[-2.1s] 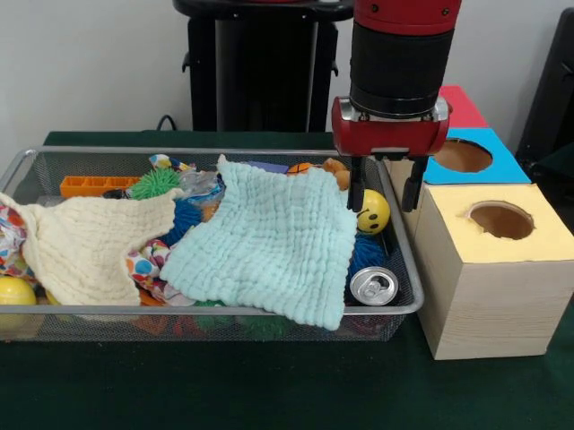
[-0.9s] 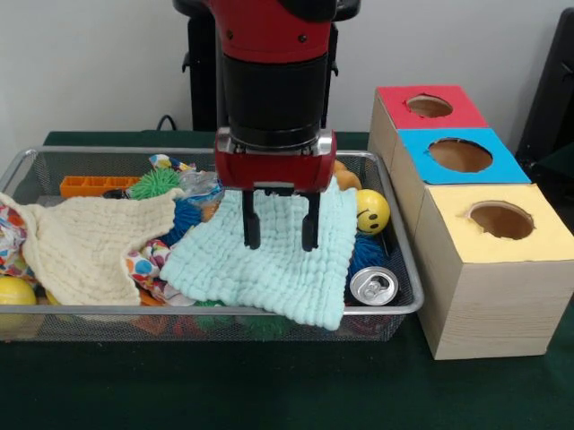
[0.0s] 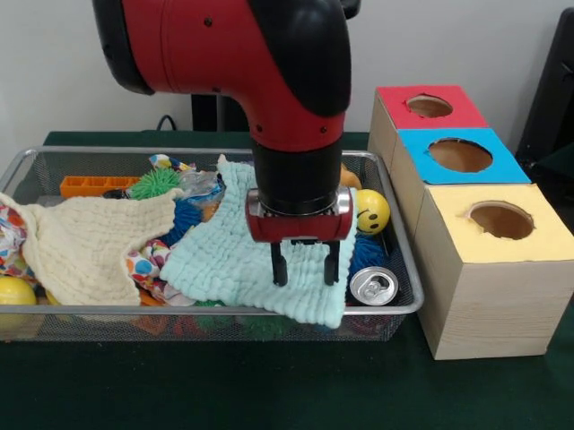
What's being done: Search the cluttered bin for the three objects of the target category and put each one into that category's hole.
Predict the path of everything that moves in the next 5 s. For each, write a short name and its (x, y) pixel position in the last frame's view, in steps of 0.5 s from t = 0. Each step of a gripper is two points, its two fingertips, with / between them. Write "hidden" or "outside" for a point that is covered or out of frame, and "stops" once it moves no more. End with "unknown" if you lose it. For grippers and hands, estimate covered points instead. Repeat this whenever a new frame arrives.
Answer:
mint green cloth: (272, 242) (272, 241) (273, 242) (274, 244) (277, 243) (293, 238) (322, 225) (332, 189) (281, 150) (230, 158) (239, 157)
gripper: (323, 284)/(286, 287) (333, 304)/(297, 306) (339, 322)/(305, 325) (320, 324)/(320, 324) (326, 322)/(326, 322) (377, 282)/(377, 282) (389, 203)/(389, 203) (348, 115)/(348, 115) (268, 78)/(268, 78) (228, 88)/(228, 88) (233, 83)/(233, 83)

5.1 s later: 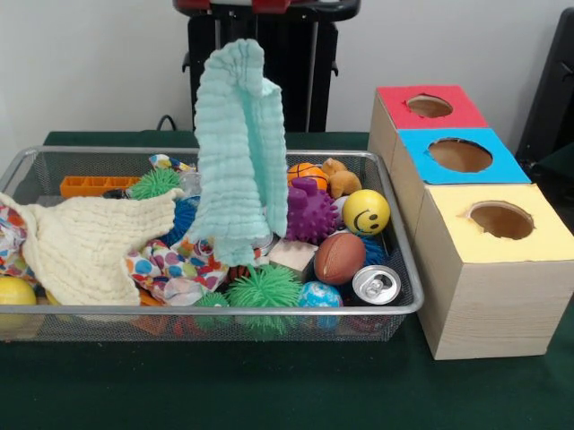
mint green cloth: (240, 157) (212, 168) (166, 162) (126, 148) (126, 130) (133, 139) (148, 196) (160, 238) (165, 252) stops
gripper: (232, 84)/(232, 84) (191, 99)/(191, 99) (123, 98)/(123, 98) (118, 59)/(118, 59) (121, 40)/(121, 40) (129, 69)/(129, 69) (170, 91)/(130, 89) (162, 101)/(123, 99) (174, 107)/(135, 105) (218, 111)/(178, 111) (283, 137)/(240, 140)

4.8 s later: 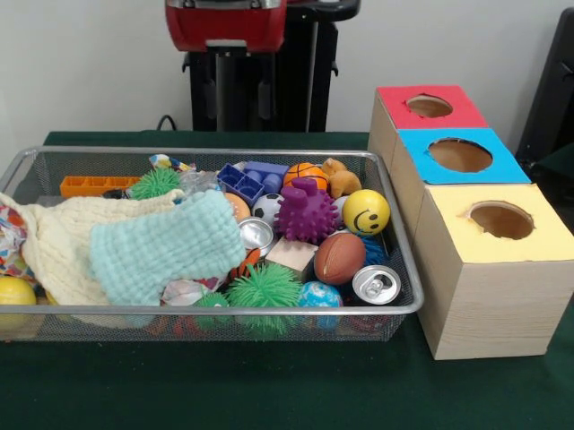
gripper: (253, 118)/(211, 119) (298, 161)/(254, 164) (299, 240)/(252, 244) (286, 303)/(239, 306) (275, 295)/(228, 298) (248, 234)/(199, 237) (196, 244)/(147, 245) (168, 281)/(125, 280) (184, 274)/(145, 273) (171, 268)/(171, 268) (187, 268)/(187, 268)

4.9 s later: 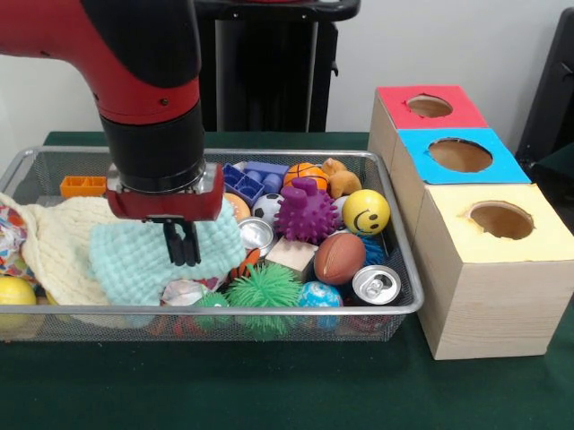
mint green cloth: (165, 252) (165, 252) (165, 252) (166, 254) (173, 262) (175, 264) (175, 262) (192, 237) (236, 190) (255, 113) (268, 67)
crumpled polka-dot wrapper: (177, 271) (177, 271) (177, 271) (178, 274) (182, 288) (184, 291) (186, 285) (206, 255) (251, 209) (273, 135) (285, 96)
multicolored spiky caterpillar toy: (194, 316) (194, 316) (194, 316) (194, 317) (197, 322) (199, 322) (200, 318) (215, 288) (241, 232) (257, 156) (269, 108)
gripper: (185, 269)/(185, 269) (199, 257)/(179, 257) (192, 253)/(154, 254) (194, 289)/(157, 290) (215, 325)/(191, 326) (202, 328)/(202, 328) (204, 321)/(204, 321) (216, 282)/(216, 282) (235, 224)/(235, 224) (250, 133)/(250, 133) (259, 83)/(259, 83)

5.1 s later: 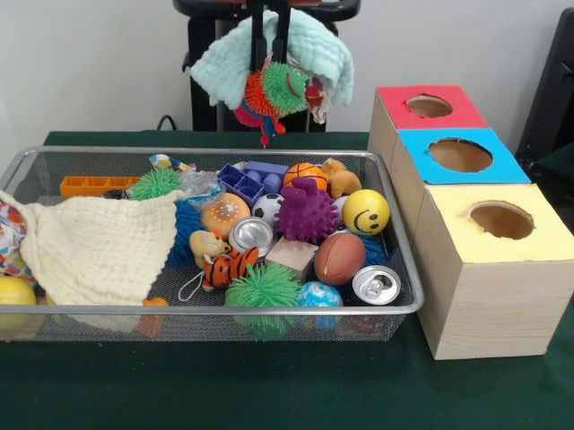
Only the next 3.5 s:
mint green cloth: (271, 57) (291, 53) (294, 97) (238, 152) (237, 157) (239, 161) (246, 161) (253, 161)
crumpled polka-dot wrapper: (287, 89) (307, 85) (317, 133) (265, 165) (263, 165) (267, 166) (275, 166) (283, 166)
multicolored spiky caterpillar toy: (271, 99) (291, 94) (294, 130) (239, 144) (237, 145) (242, 145) (251, 145) (259, 145)
gripper: (260, 80)/(260, 80) (283, 70)/(283, 70) (285, 98)/(285, 98) (224, 102)/(224, 102) (194, 102)/(194, 102) (227, 103)/(227, 103) (233, 103)/(233, 103) (249, 102)/(249, 102)

